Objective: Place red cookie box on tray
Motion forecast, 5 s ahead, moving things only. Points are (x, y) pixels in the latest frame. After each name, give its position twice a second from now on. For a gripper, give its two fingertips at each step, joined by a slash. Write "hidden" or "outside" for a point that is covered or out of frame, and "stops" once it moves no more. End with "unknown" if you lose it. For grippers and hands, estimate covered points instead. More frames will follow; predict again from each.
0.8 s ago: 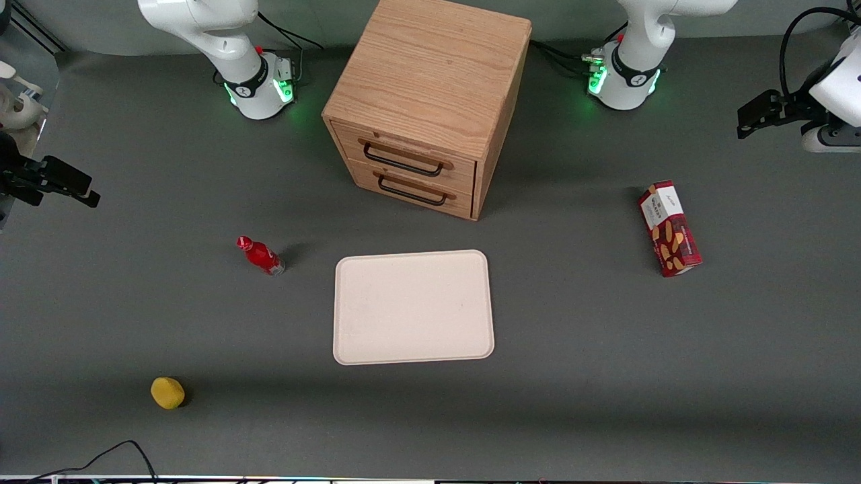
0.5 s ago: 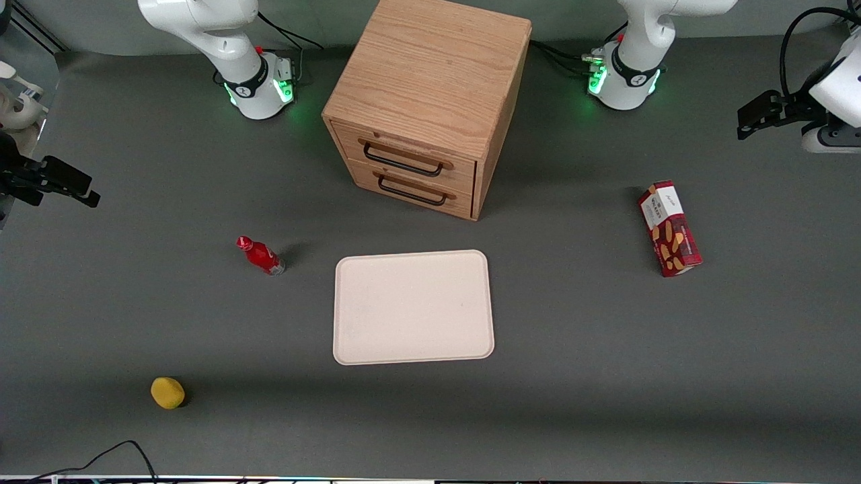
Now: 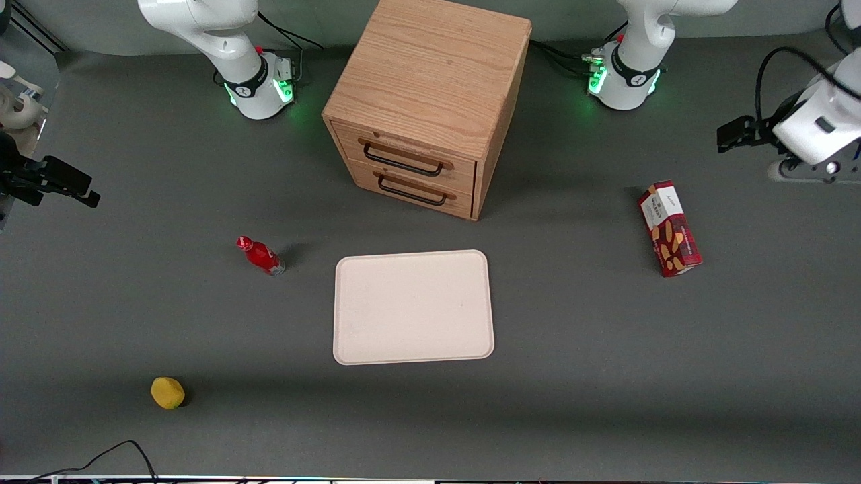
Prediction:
red cookie box: (670, 229) (670, 229) (670, 229) (670, 229) (670, 229) (671, 221) (693, 188) (714, 152) (631, 171) (507, 216) (470, 256)
gripper: (721, 149)/(776, 149) (696, 187)/(743, 187) (672, 211)/(713, 210) (662, 238)/(699, 236) (663, 243)/(687, 241) (671, 239)/(679, 238) (689, 207)/(697, 207) (723, 165)/(733, 166) (638, 176)/(648, 175) (513, 235)/(522, 232) (474, 273)/(481, 270)

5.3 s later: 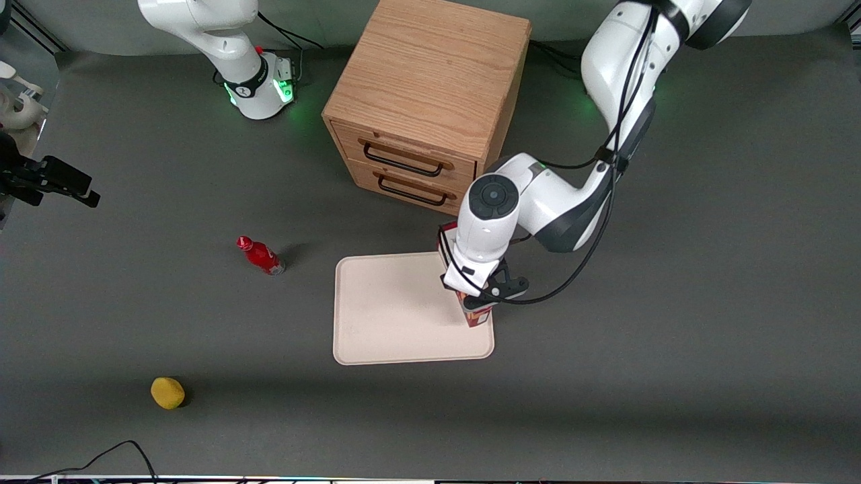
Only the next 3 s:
gripper: (465, 290)/(472, 287) (459, 301)/(466, 299) (460, 303)/(467, 301) (451, 309)/(480, 298) (461, 291)/(499, 277) (549, 245)/(598, 242) (686, 206)/(739, 208)

